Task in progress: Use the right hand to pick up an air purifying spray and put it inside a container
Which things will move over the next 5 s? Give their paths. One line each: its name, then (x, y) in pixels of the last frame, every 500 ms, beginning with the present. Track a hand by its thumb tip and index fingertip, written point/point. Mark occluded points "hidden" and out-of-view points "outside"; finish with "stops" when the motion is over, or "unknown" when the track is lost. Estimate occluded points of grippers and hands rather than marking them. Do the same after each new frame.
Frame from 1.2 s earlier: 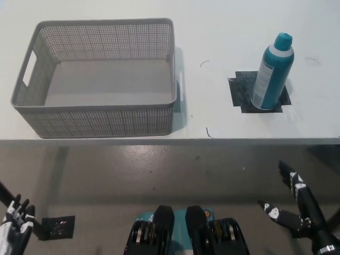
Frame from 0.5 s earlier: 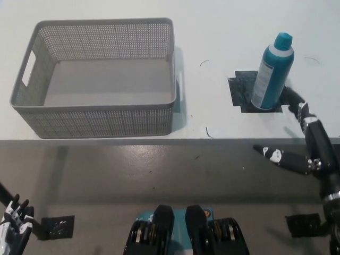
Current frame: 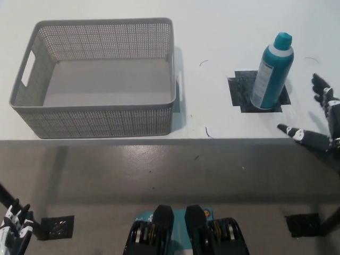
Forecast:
teal spray can: (273, 73) (273, 73) (272, 73) (272, 72) (279, 64) (298, 52) hidden hidden (169, 1) (147, 25) (149, 59)
left robot hand: (31, 212)/(18, 199) (31, 215)/(18, 202) (32, 216)/(18, 202) (33, 218)/(21, 203) (39, 220)/(28, 205) (44, 231)/(35, 209) (50, 234)/(43, 209) (58, 228)/(51, 204) (71, 215)/(63, 202) (72, 215)/(64, 198) (71, 215)/(64, 199)
right robot hand: (278, 126)/(314, 74) (287, 117)/(326, 69) (271, 90)/(308, 40) (256, 92)/(292, 50) (262, 83)/(296, 58) (283, 60)/(314, 56) outside outside outside (135, 33)/(169, 22) (134, 63)/(159, 35)

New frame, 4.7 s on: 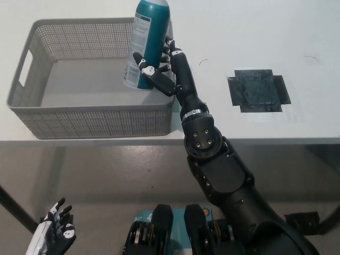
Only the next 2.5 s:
teal spray can: (148, 38) (150, 73) (147, 72) stops
left robot hand: (72, 215)/(64, 198) (71, 216)/(64, 199) (72, 213)/(63, 201) (70, 216)/(60, 202) (63, 221)/(52, 205) (56, 206)/(48, 200)
right robot hand: (134, 54)/(167, 37) (134, 69)/(155, 34) (144, 54)/(166, 10) (185, 63)/(214, 22) (253, 184)/(285, 137) (294, 217)/(327, 252)

